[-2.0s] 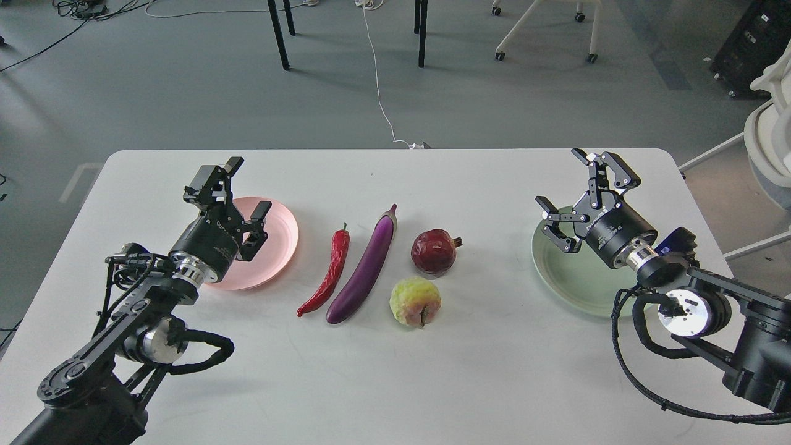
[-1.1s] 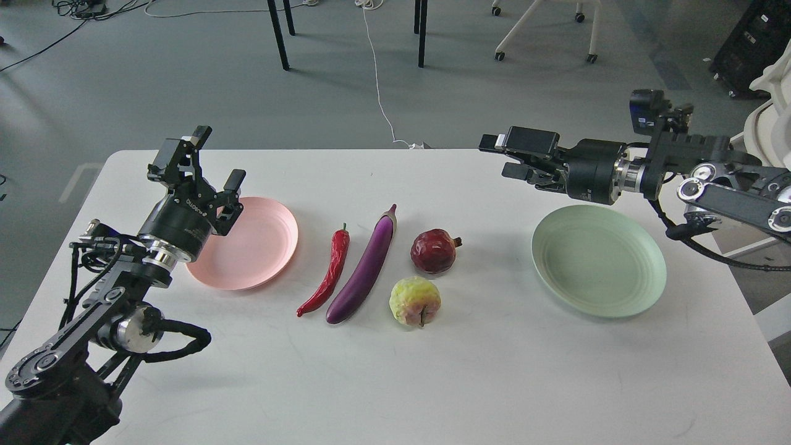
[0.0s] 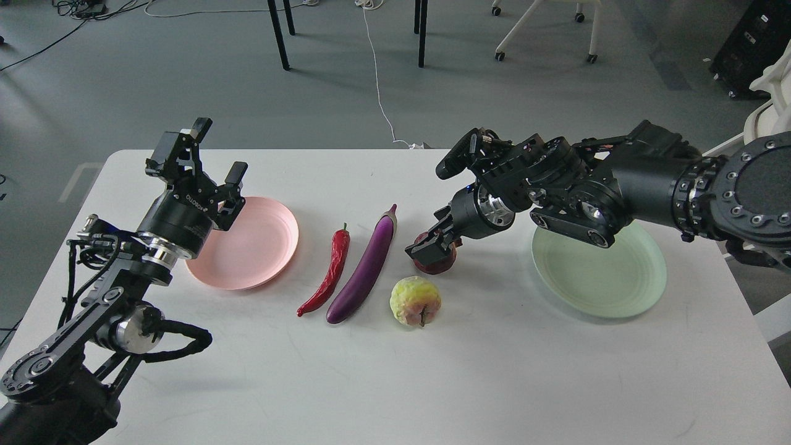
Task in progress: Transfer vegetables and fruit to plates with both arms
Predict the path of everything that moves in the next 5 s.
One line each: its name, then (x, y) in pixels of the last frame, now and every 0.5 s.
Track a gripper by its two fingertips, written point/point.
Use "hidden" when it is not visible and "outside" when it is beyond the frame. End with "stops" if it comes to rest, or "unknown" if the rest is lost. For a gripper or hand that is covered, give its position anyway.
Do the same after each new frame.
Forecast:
dark red pomegranate: (434, 251) (434, 251) (434, 251) (432, 252) (465, 204) (585, 203) (604, 227) (592, 232) hidden hidden hidden
robot's right gripper: (411, 254)/(438, 222) (414, 260)/(439, 226) (419, 260)/(444, 228) (424, 261)/(436, 245) (450, 215)/(465, 199) (578, 210)/(599, 199) (589, 235)/(624, 215) (527, 205)/(560, 184) (438, 277)/(466, 249) (405, 302)/(429, 267) (399, 312)/(421, 276)

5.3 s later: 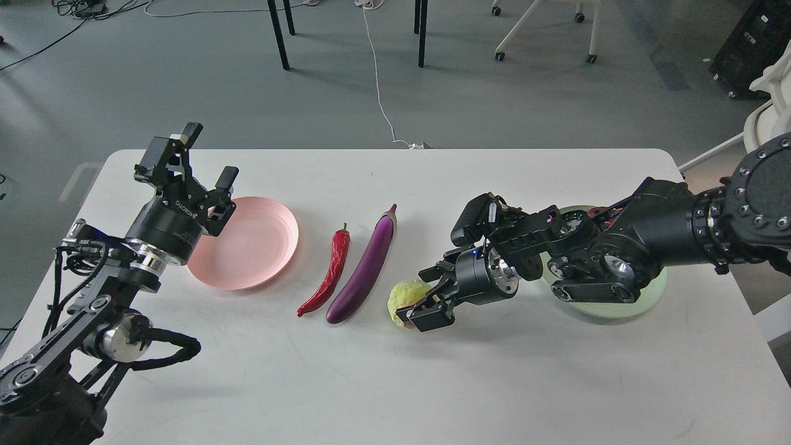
yellow-green peach: (413, 304) (457, 261) (544, 251) (594, 271) stops
purple eggplant: (366, 267) (366, 267) (366, 267) (366, 267) (366, 267) (366, 267) (366, 267) (366, 267) (366, 267) (366, 267) (347, 250)
robot's left gripper: (201, 127)/(238, 168) (202, 125)/(239, 166) (212, 128)/(247, 169) (216, 127)/(249, 168) (214, 120)/(246, 162) (252, 131)/(268, 168) (376, 258)/(346, 227) (402, 265)/(376, 229) (387, 273)/(360, 242) (384, 282)/(358, 255) (376, 277)/(371, 273)
robot's right gripper: (401, 314)/(419, 286) (410, 269)/(420, 255) (558, 244)/(570, 231) (587, 279)/(617, 252) (545, 199)/(575, 200) (625, 109)/(592, 159) (630, 123)/(595, 171) stops

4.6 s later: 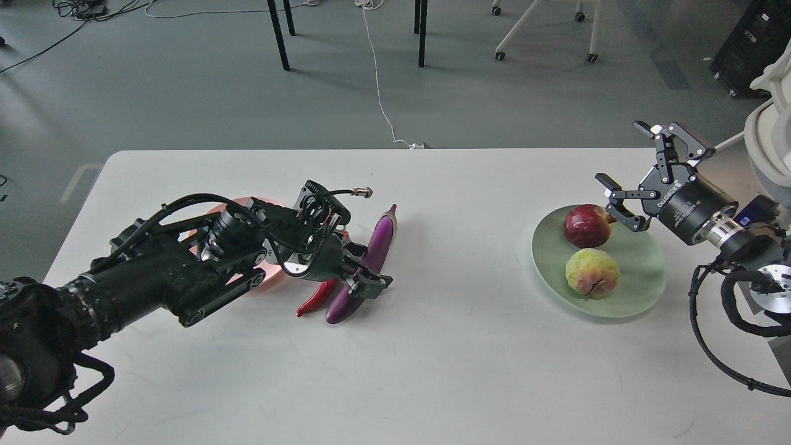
purple eggplant: (366, 267) (340, 244) (314, 221) (275, 223) (260, 232) (245, 241) (245, 241) (244, 240) (243, 240) (249, 239) (252, 238)
red chili pepper: (330, 272) (327, 270) (324, 267) (324, 267) (324, 267) (324, 267) (324, 267) (324, 267) (324, 267) (329, 263) (335, 241)
robot's left gripper: (385, 281)/(368, 264) (386, 275)/(382, 271) (352, 226)/(346, 225) (255, 242)/(245, 242) (244, 241)/(208, 241) (255, 219)/(218, 216) (350, 222)/(317, 202) (367, 259)/(336, 235) (352, 275)/(324, 253) (331, 269)/(328, 267) (349, 243)/(345, 241)
robot's right gripper: (636, 124)/(600, 172) (636, 125)/(600, 173) (635, 128)/(600, 175) (625, 132)/(591, 179) (624, 132)/(591, 180) (624, 132)/(591, 180) (623, 134)/(590, 182) (625, 138)/(592, 185) stops

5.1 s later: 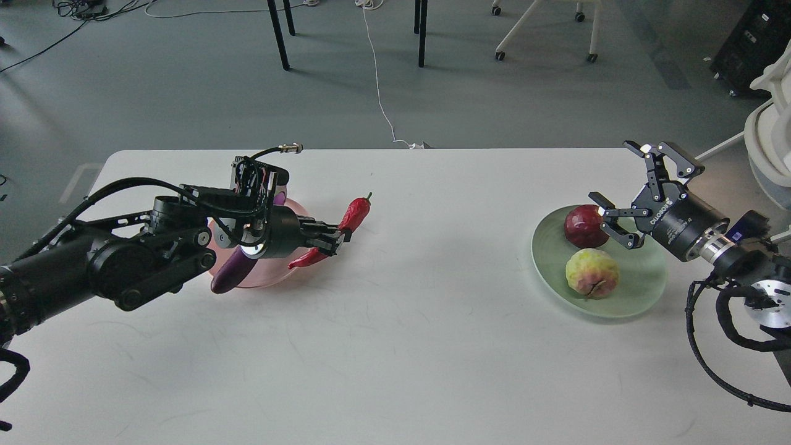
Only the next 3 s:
red chili pepper: (336, 235) (281, 230) (279, 239) (278, 249) stops
robot's left gripper: (346, 240)/(342, 239) (292, 233)/(288, 232) (294, 237)/(289, 238) (302, 242)/(268, 248) (314, 198)/(281, 214) (281, 121)/(294, 163) (245, 138)/(269, 180)
robot's right gripper: (626, 144)/(593, 191) (622, 142)/(589, 189) (625, 140)/(591, 187) (624, 141)/(590, 188) (621, 141)/(588, 188) (597, 132)/(565, 179) (596, 143)/(563, 189)

